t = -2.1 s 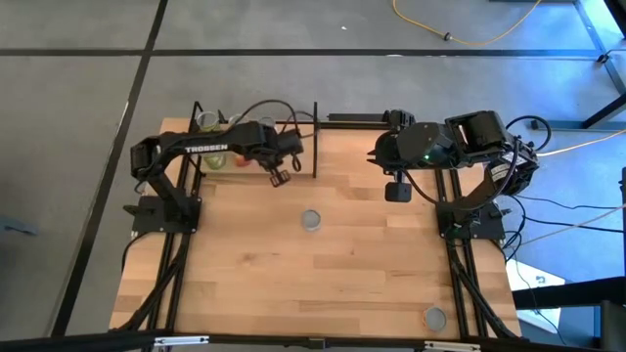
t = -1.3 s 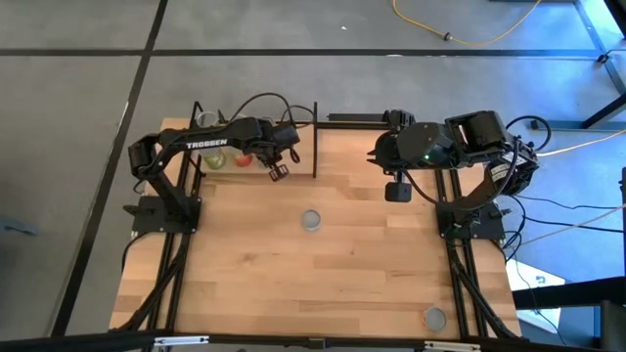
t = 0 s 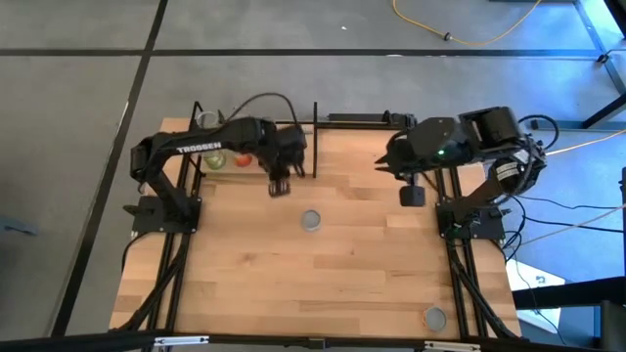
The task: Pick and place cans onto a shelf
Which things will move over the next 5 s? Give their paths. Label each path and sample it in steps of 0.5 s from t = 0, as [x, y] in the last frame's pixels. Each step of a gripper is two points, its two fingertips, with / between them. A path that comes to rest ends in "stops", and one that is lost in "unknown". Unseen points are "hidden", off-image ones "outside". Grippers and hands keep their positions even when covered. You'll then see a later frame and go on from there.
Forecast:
short silver-blue can: [311, 220] [311, 220] [311, 220] [311, 220] [310, 220] [309, 219] [309, 219] [306, 215] [302, 205] [297, 196] [297, 166]
robot's left gripper: [286, 173]/[287, 176] [307, 210]/[306, 213] [310, 209]/[310, 212] [307, 214]/[307, 216] [309, 203]/[309, 205] [305, 206]/[305, 209] [304, 206]/[304, 208] [305, 209]/[306, 211] [305, 211]/[305, 211] [297, 200]/[297, 200] [284, 135]/[284, 135]

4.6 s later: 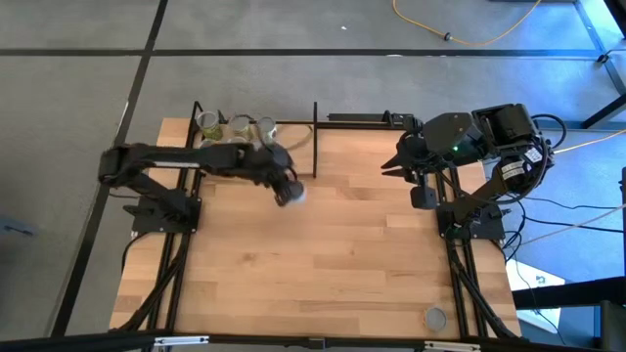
short silver-blue can: [296, 194] [297, 159] [297, 131] stops
robot's left gripper: [294, 186]/[294, 186] [285, 126]/[285, 126] [293, 124]/[293, 124] [291, 126]/[291, 126] [292, 129]/[292, 129] [295, 125]/[295, 125] [294, 122]/[294, 122] [294, 126]/[294, 126] [294, 124]/[295, 126] [300, 115]/[301, 117] [304, 147]/[304, 150]
robot's right gripper: [382, 175]/[381, 169] [382, 175]/[381, 169] [382, 175]/[381, 169] [382, 175]/[381, 169] [382, 175]/[381, 169] [382, 175]/[381, 169] [382, 175]/[381, 169] [382, 175]/[381, 169] [382, 175]/[381, 169] [388, 180]/[387, 174] [416, 226]/[414, 222]

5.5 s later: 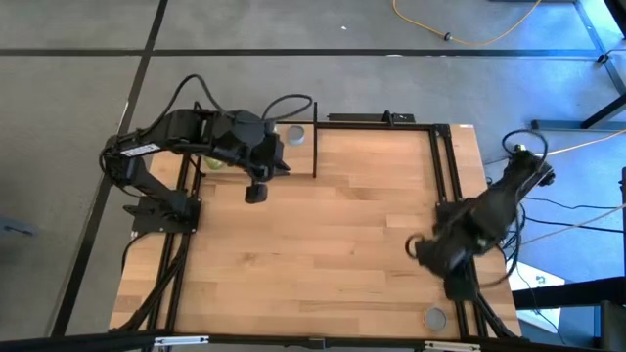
short orange can: [434, 319] hidden hidden hidden hidden hidden [355, 231] [319, 188] [297, 150] stops
robot's left gripper: [289, 171]/[289, 174] [289, 174]/[289, 177] [289, 172]/[289, 175] [290, 171]/[290, 174] [290, 171]/[290, 174] [289, 171]/[289, 174] [287, 172]/[287, 175] [275, 176]/[275, 179] [266, 172]/[266, 175] [257, 159]/[257, 162] [256, 158]/[257, 161]
robot's right gripper: [445, 278]/[444, 274] [434, 319]/[433, 314] [432, 311]/[431, 307] [432, 312]/[430, 308] [422, 305]/[421, 303] [405, 285]/[405, 285] [369, 239]/[369, 238] [323, 176]/[323, 175] [300, 141]/[301, 140] [299, 142]/[299, 141] [296, 146]/[296, 146]

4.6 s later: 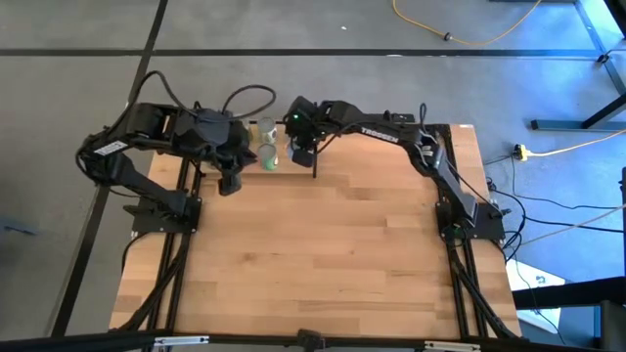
robot's left gripper: [256, 158]/[256, 161] [256, 158]/[257, 161] [256, 154]/[257, 157] [256, 154]/[257, 157] [256, 154]/[256, 158] [254, 154]/[254, 157] [252, 148]/[253, 149] [222, 136]/[222, 136] [153, 132]/[153, 132] [101, 126]/[101, 126] [100, 134]/[100, 134]
robot's right gripper: [298, 143]/[298, 142] [296, 146]/[296, 145] [296, 147]/[297, 145] [296, 147]/[297, 145] [296, 148]/[297, 145] [288, 145]/[288, 142] [314, 116]/[314, 116] [386, 115]/[386, 115] [444, 134]/[444, 134] [497, 124]/[497, 124] [534, 126]/[534, 126]

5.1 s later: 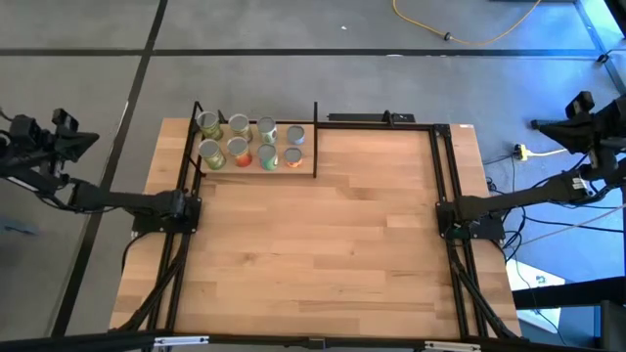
robot's left gripper: [100, 135]/[100, 135] [104, 139]/[104, 139] [120, 143]/[120, 143] [150, 148]/[150, 148] [191, 166]/[191, 166] [227, 180]/[227, 180] [243, 193]/[243, 193] [248, 197]/[248, 197] stops
robot's right gripper: [536, 128]/[536, 128] [546, 137]/[546, 137] [549, 166]/[549, 166] [512, 180]/[512, 179] [451, 176]/[451, 176] [418, 182]/[418, 181] [397, 190]/[397, 189] [396, 194]/[396, 194] stops

